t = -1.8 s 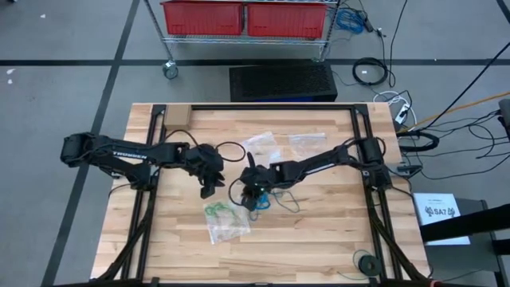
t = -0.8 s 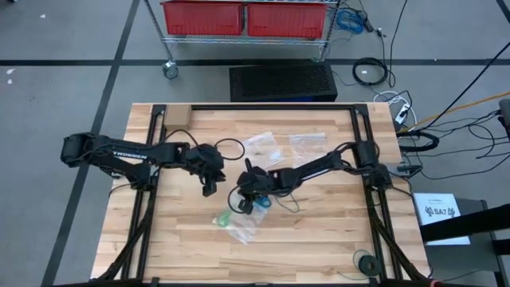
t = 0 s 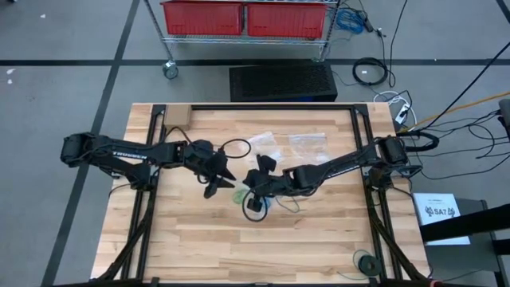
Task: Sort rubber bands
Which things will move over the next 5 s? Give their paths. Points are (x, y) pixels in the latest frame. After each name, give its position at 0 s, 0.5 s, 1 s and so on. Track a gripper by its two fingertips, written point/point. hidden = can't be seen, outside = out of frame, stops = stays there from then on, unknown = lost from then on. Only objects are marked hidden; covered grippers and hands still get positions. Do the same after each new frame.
clear zip bag with green rubber bands: (249, 199) (249, 199) (249, 204) (250, 204) (250, 202) (249, 194) (249, 182) (249, 179) (248, 178) (248, 177) (245, 180)
robot's left gripper: (235, 180)/(234, 187) (236, 176)/(235, 184) (239, 183)/(239, 189) (233, 178)/(233, 178) (226, 176)/(226, 176) (231, 167)/(231, 167) (230, 166)/(230, 169) (231, 169)/(230, 176) (236, 167)/(235, 175) (237, 170)/(237, 170) (237, 174)/(237, 174)
robot's right gripper: (244, 181)/(244, 181) (244, 181)/(244, 181) (245, 180)/(245, 180) (246, 191)/(246, 187) (243, 190)/(244, 182) (244, 184)/(244, 184) (250, 174)/(250, 174) (251, 170)/(251, 170) (250, 170)/(250, 170) (250, 171)/(250, 171) (243, 174)/(245, 165)

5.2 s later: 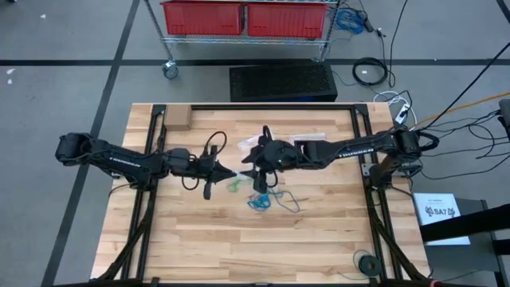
clear zip bag with green rubber bands: (243, 181) (243, 178) (243, 177) (244, 175) (243, 174) (242, 173) (242, 173) (242, 173) (238, 172) (224, 166) (219, 163)
robot's left gripper: (237, 175)/(237, 175) (237, 174)/(237, 174) (237, 171)/(237, 171) (237, 171)/(237, 171) (235, 168)/(235, 168) (235, 168)/(235, 168) (235, 167)/(235, 167) (235, 167)/(235, 167) (231, 161)/(231, 161) (210, 150)/(210, 150) (203, 143)/(206, 147)
robot's right gripper: (241, 173)/(242, 163) (237, 173)/(238, 168) (238, 170)/(238, 170) (242, 173)/(242, 173) (248, 175)/(248, 175) (256, 179)/(256, 179) (262, 180)/(262, 179) (266, 180)/(266, 180) (268, 185)/(269, 180) (273, 185)/(275, 176) (269, 176)/(270, 166)

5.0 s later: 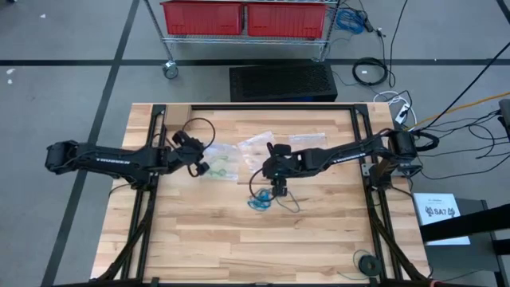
empty clear zip bag: (261, 151) (261, 151) (260, 151) (258, 159) (258, 162) (257, 164) stops
robot's left gripper: (203, 143)/(206, 147) (219, 159)/(220, 163) (228, 164)/(228, 165) (233, 159)/(233, 160) (236, 161)/(236, 170) (240, 161)/(240, 171) (241, 165)/(241, 169) stops
robot's right gripper: (269, 176)/(270, 166) (268, 168)/(268, 161) (264, 166)/(264, 161) (260, 167)/(260, 167) (258, 165)/(258, 165) (256, 164)/(256, 164) (256, 166)/(256, 166) (254, 166)/(254, 166) (255, 168)/(255, 168) (259, 170)/(259, 170) (260, 169)/(260, 169)

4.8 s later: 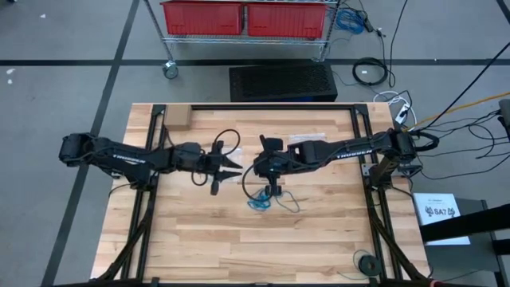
robot's left gripper: (242, 168)/(242, 174) (243, 167)/(243, 171) (246, 169)/(246, 169) (245, 169)/(245, 169) (244, 168)/(244, 168) (245, 167)/(245, 167) stops
robot's right gripper: (259, 169)/(259, 169) (260, 169)/(260, 169) (260, 169)/(260, 169) (259, 167)/(260, 166) (249, 169)/(251, 161) (247, 168)/(247, 167) (252, 168)/(252, 168) (264, 173)/(264, 173) (273, 175)/(273, 175) (282, 177)/(282, 177) (287, 180)/(288, 173)

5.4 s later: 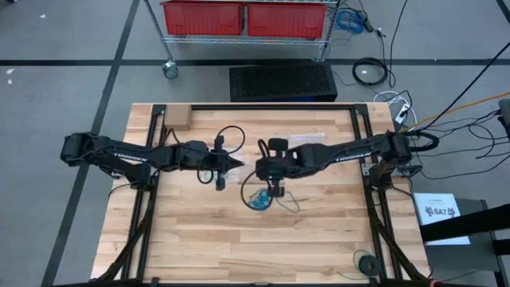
robot's right gripper: (265, 167)/(265, 167) (257, 166)/(257, 166) (252, 166)/(252, 166) (248, 169)/(248, 169) (241, 170)/(243, 163) (241, 172)/(241, 172) (241, 167)/(242, 164) (239, 172)/(244, 161) (250, 173)/(254, 161) (283, 181)/(287, 170) (281, 197)/(284, 186)

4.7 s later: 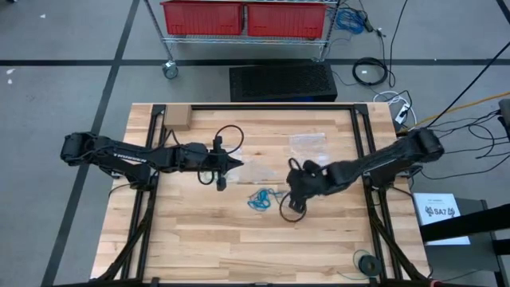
grey rubber band: (286, 202) (286, 202) (286, 202) (286, 202) (287, 202) (287, 202) (285, 200) (280, 194) (272, 182) (265, 170) (262, 167)
robot's right gripper: (289, 192)/(293, 182) (281, 197)/(284, 187) (279, 193)/(279, 193) (282, 193)/(283, 191) (290, 197)/(294, 189) (291, 198)/(292, 196) (291, 195)/(291, 195) (282, 180)/(282, 180) (272, 163)/(272, 163) (267, 159)/(267, 159) (264, 158)/(264, 158)

